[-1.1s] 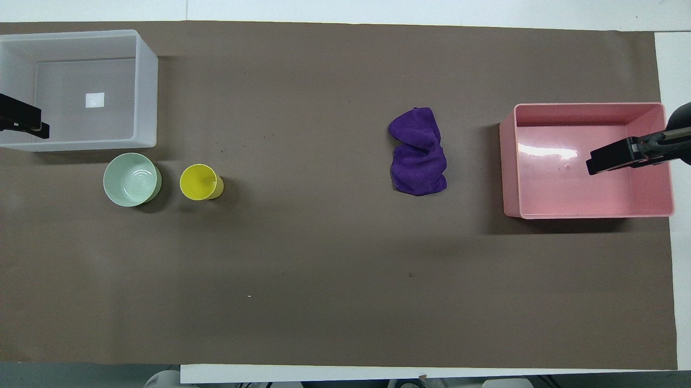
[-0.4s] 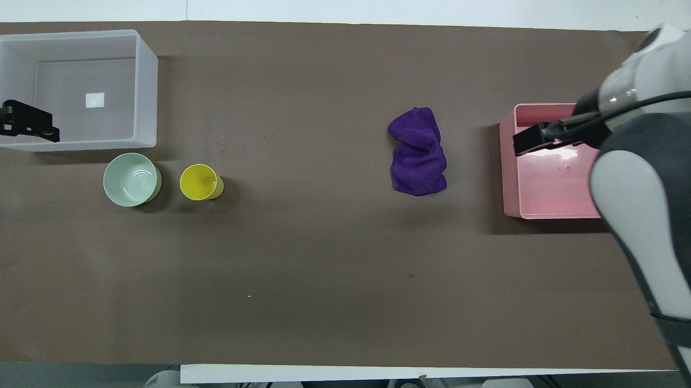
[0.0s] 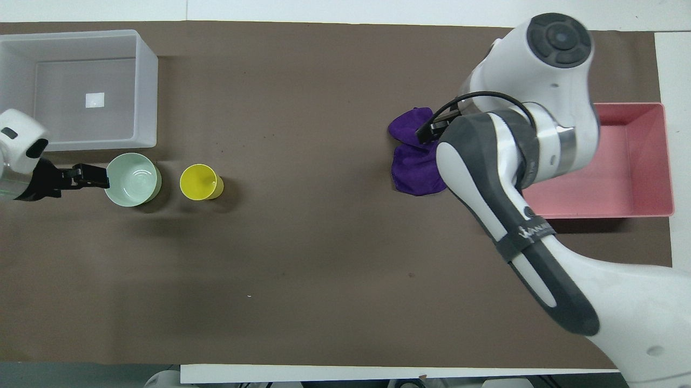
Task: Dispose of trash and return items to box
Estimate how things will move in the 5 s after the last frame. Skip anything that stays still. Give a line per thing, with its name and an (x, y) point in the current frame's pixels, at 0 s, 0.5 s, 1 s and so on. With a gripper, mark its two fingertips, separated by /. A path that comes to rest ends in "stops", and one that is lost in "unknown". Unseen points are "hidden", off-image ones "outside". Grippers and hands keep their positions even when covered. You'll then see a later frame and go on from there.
pale green bowl: (133, 180) (133, 180) (136, 188) (91, 157) (70, 100) (99, 96) stops
yellow cup: (201, 182) (201, 182) (201, 182) (201, 182) (201, 182) (201, 182) (201, 182) (201, 182) (201, 182) (199, 179) (150, 137)
purple cloth: (418, 152) (418, 152) (425, 151) (478, 141) (561, 147) (565, 161) (545, 166) stops
robot's left gripper: (102, 180)/(56, 189) (133, 200)/(100, 207) (124, 198)/(119, 199) (67, 171)/(65, 171) (45, 113)/(44, 113) (81, 106)/(78, 107) (90, 81)/(56, 95) (174, 143)/(133, 155) (192, 178)/(154, 188) (186, 185)/(174, 189) (150, 148)/(149, 149)
robot's right gripper: (470, 128)/(429, 140) (438, 141)/(411, 150) (431, 143)/(429, 144) (481, 133)/(479, 133) (578, 138)/(576, 138) (582, 155)/(580, 156) (579, 155)/(559, 157) (594, 143)/(548, 153) (623, 154)/(571, 167) (640, 179)/(585, 192) (635, 174)/(581, 186)

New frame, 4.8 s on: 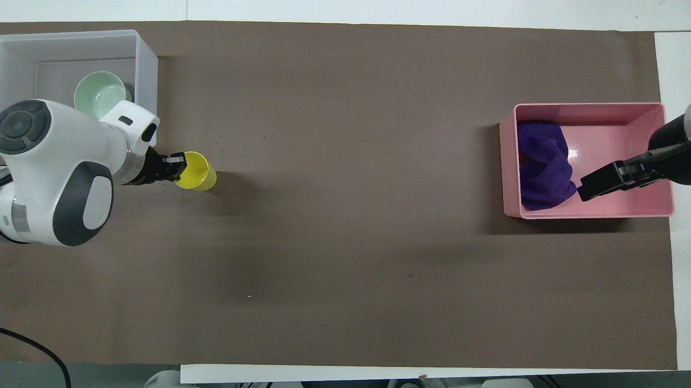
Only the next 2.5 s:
yellow cup: (194, 171) (103, 102) (67, 93) (84, 99) (94, 102) (94, 102)
robot's left gripper: (175, 174)/(174, 175) (72, 109)/(71, 109) (44, 101)/(43, 102) (76, 106)/(73, 109) (90, 91)/(55, 114) (42, 135)/outside

